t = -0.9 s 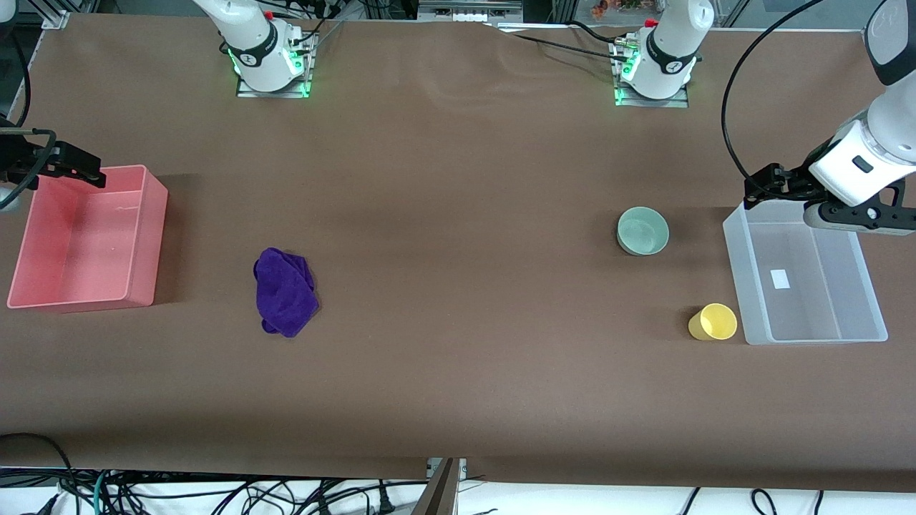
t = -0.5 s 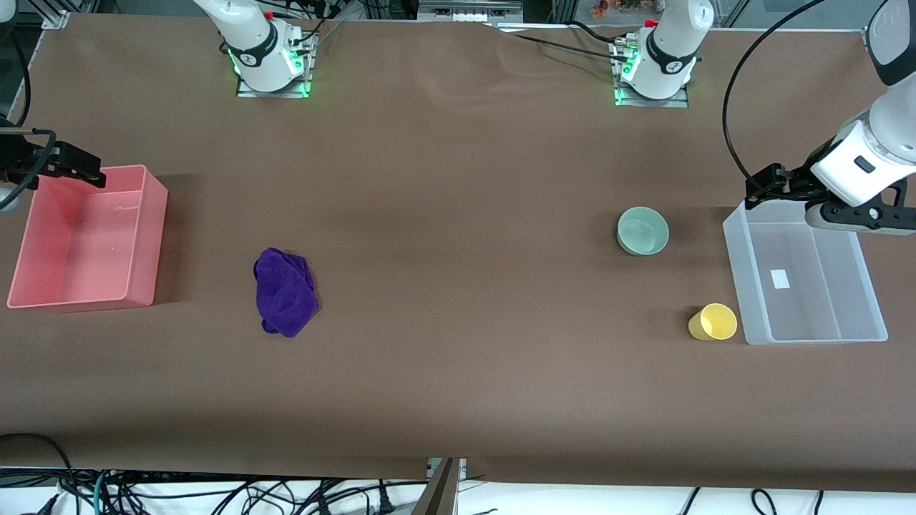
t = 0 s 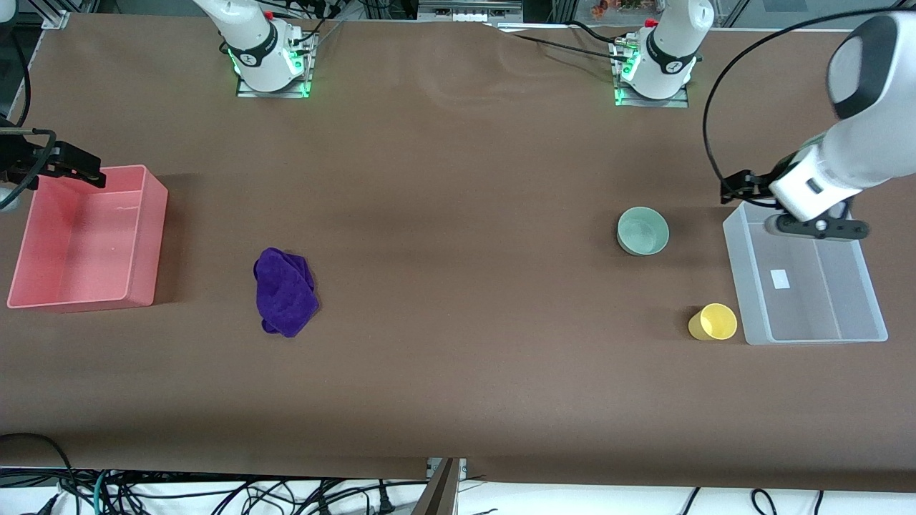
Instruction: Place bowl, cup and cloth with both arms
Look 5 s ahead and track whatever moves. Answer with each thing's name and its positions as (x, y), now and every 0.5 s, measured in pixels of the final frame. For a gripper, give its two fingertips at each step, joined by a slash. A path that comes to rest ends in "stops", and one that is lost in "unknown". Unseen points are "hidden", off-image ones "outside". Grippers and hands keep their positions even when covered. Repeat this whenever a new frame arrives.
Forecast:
light green bowl: (643, 230) (643, 230) (643, 230) (643, 230) (679, 233) (722, 246) (764, 260) (778, 268) stops
robot's left gripper: (724, 198)/(773, 203) (677, 226)/(717, 230) (650, 236)/(684, 241) (658, 241)/(668, 243) (697, 244)/(698, 245) (807, 247)/(809, 248) (807, 275)/(809, 276) (812, 281)/(828, 288) (792, 294)/(840, 316) (723, 311)/(761, 333) (718, 322)/(734, 332)
robot's right gripper: (39, 184)/(101, 182) (89, 208)/(143, 204) (216, 269)/(256, 260) (262, 280)/(298, 269) (277, 286)/(294, 281) (183, 260)/(183, 260) (138, 251)/(139, 251) (197, 275)/(207, 273) (225, 295)/(262, 285) (268, 301)/(305, 288) (279, 298)/(299, 292)

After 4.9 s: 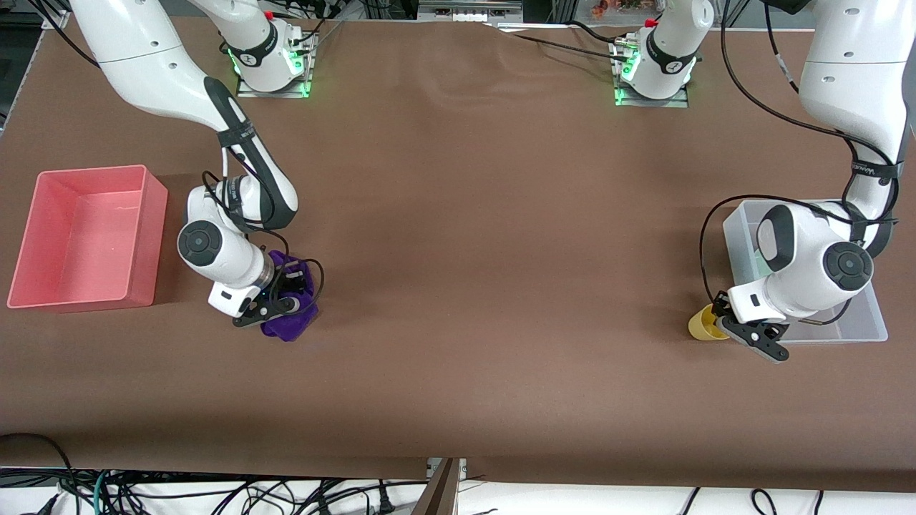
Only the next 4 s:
yellow cup: (713, 322) (719, 314) (748, 285) (777, 255) stops
purple cloth: (286, 296) (269, 290) (205, 261) (141, 232) (119, 221) (112, 220) (117, 227) stops
robot's left gripper: (717, 321)/(736, 332) (734, 328)/(736, 329) (803, 272)/(805, 273) (806, 260)/(808, 261) (794, 258)/(810, 268) (816, 264)/(862, 286) (788, 219)/(836, 226) (759, 172)/(813, 174) (748, 169)/(801, 171)
robot's right gripper: (278, 298)/(300, 291) (284, 297)/(286, 297) (252, 287)/(254, 286) (127, 233)/(129, 232) (58, 196)/(61, 196) (58, 205)/(81, 201) (11, 234)/(67, 216) outside/(64, 207) (55, 197)/(116, 188)

